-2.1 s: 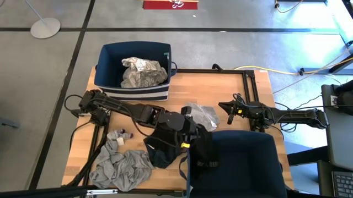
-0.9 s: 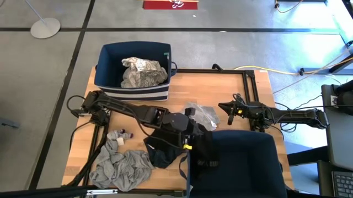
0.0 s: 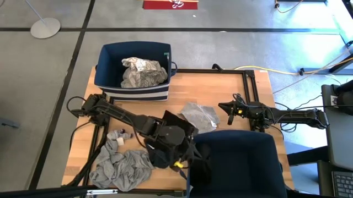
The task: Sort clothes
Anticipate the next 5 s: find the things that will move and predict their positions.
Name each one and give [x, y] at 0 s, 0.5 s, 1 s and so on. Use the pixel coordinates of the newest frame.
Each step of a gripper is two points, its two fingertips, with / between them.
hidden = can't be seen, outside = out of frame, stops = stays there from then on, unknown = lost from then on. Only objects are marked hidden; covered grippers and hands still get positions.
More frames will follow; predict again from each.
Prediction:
robot's left gripper: [201, 156]/[200, 158] [183, 132]/[181, 141] [158, 132]/[159, 140] [150, 136]/[151, 143] [143, 134]/[144, 141] [140, 138]/[141, 145] stops
robot's right gripper: [218, 105]/[218, 104] [218, 105]/[219, 104] [220, 100]/[220, 99] [213, 96]/[214, 95] [185, 91]/[186, 90] [162, 101]/[162, 99] [156, 116]/[156, 115] [160, 128]/[160, 126] [168, 136]/[167, 127] [166, 132]/[165, 128] [164, 128]/[164, 128]

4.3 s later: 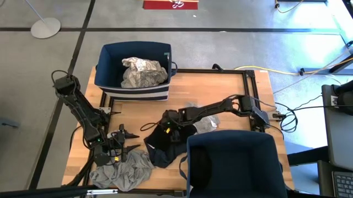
plain black garment: [171, 131] [171, 131] [171, 131] [171, 131] [168, 130] [159, 125] [156, 122] [154, 120] [174, 116] [198, 135] [207, 150]
navy garment: [164, 152] [164, 152] [164, 151] [164, 151] [163, 146] [159, 131] [157, 126] [154, 122] stops
robot's right gripper: [166, 134]/[166, 127] [164, 129]/[164, 129] [166, 131]/[166, 128] [165, 133]/[165, 128] [165, 127]/[165, 126] [157, 112]/[157, 112] [154, 114]/[154, 114] [152, 113]/[152, 113] [174, 106]/[174, 106] [205, 124]/[205, 124] [216, 133]/[216, 132]

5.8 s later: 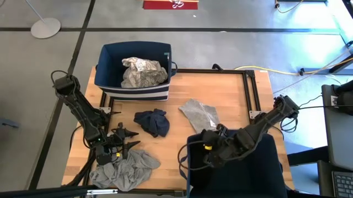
navy garment: [153, 122] [153, 122] [153, 122] [153, 122] [153, 122] [153, 122] [153, 122] [153, 121] [154, 120] [155, 118] [159, 113]
robot's right gripper: [204, 146]/[204, 145] [198, 150]/[202, 141] [174, 129]/[177, 118] [156, 119]/[159, 108] [154, 122]/[156, 113] [155, 129]/[157, 120] [154, 130]/[155, 121] [156, 130]/[157, 123] [159, 125]/[159, 124] [158, 123]/[158, 123] [160, 112]/[160, 111]

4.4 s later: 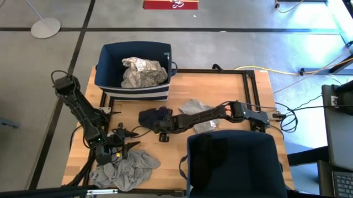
navy garment: [154, 119] [158, 114] [162, 110] [185, 128] [203, 150] [211, 153] [213, 163] [215, 170] [216, 175] stops
robot's right gripper: [159, 125]/[159, 124] [159, 115]/[159, 114] [167, 107]/[167, 106] [196, 127]/[196, 126] [217, 148]/[217, 147] [216, 155]/[216, 154] [221, 162]/[223, 159] [217, 162]/[223, 155] [196, 129]/[202, 121] [184, 105]/[190, 99] [183, 112]/[188, 105]

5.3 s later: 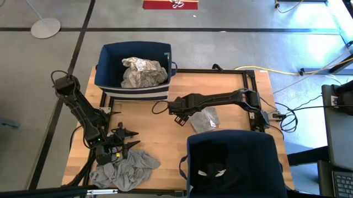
small light gray garment: [201, 116] [201, 116] [201, 117] [196, 117] [180, 113] [173, 106] [173, 105] [190, 114] [210, 128] [215, 147] [214, 155]
robot's right gripper: [184, 114]/[188, 108] [185, 116]/[189, 110] [186, 117]/[188, 114] [181, 114]/[182, 114] [172, 106]/[172, 106] [169, 100]/[169, 99] [176, 98]/[176, 98] [192, 105]/[193, 105] [213, 120]/[213, 120] [222, 143]/[222, 142] [215, 149]/[216, 148]

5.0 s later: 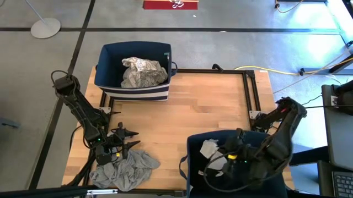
robot's left gripper: [139, 134]/[140, 141] [139, 134]/[140, 141] [139, 134]/[140, 141] [139, 134]/[140, 141] [140, 133]/[142, 140] [128, 134]/[130, 141] [114, 135]/[117, 141] [123, 134]/[125, 140] [132, 137]/[134, 144] [127, 136]/[129, 143] [124, 136]/[125, 143]
robot's right gripper: [215, 149]/[216, 148] [215, 146]/[217, 144] [213, 151]/[217, 145] [188, 122]/[191, 113] [159, 118]/[160, 109] [142, 127]/[142, 120] [138, 131]/[138, 124] [139, 134]/[138, 127] [138, 140]/[138, 133] [136, 140]/[136, 132] [137, 139]/[138, 129]

